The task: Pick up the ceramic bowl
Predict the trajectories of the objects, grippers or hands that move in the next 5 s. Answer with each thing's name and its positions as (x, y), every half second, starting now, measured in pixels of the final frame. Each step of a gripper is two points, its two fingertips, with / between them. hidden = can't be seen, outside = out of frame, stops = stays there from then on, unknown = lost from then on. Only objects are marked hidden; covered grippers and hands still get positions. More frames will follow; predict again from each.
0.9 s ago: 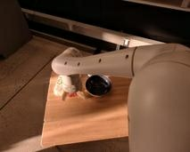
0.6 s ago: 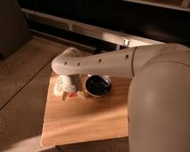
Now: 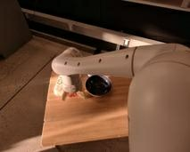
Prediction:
robot's right gripper: (66, 101)/(84, 99) (66, 101)/(84, 99) (62, 91)/(81, 86) (61, 89)/(80, 83) (70, 85)/(87, 78) (76, 85)/(91, 79) (79, 86)/(94, 83) (76, 88)/(91, 86) (80, 91)/(93, 90) (80, 93)/(86, 92) (83, 91)/(85, 90)

